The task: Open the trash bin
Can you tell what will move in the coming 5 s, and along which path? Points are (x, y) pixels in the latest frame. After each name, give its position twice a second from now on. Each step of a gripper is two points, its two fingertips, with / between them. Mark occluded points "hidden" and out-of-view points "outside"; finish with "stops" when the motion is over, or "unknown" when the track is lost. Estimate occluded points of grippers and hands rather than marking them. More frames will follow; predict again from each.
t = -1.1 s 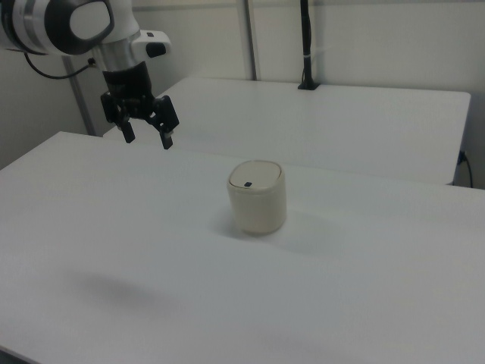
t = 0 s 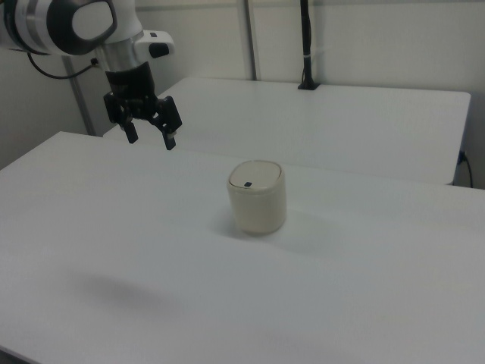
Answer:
cream trash bin lid: (255, 174) (255, 174) (255, 174) (255, 174) (255, 174) (255, 174) (255, 174) (255, 173) (256, 166) (257, 157) (258, 148)
gripper: (171, 147)/(137, 141) (186, 146)/(155, 140) (207, 145)/(195, 140) (230, 142)/(229, 142) (243, 158)/(243, 158) (248, 166)/(247, 166) (251, 176)/(251, 176) (252, 178)/(251, 178) (248, 159)/(247, 159) (223, 153)/(223, 153) (195, 153)/(188, 147)

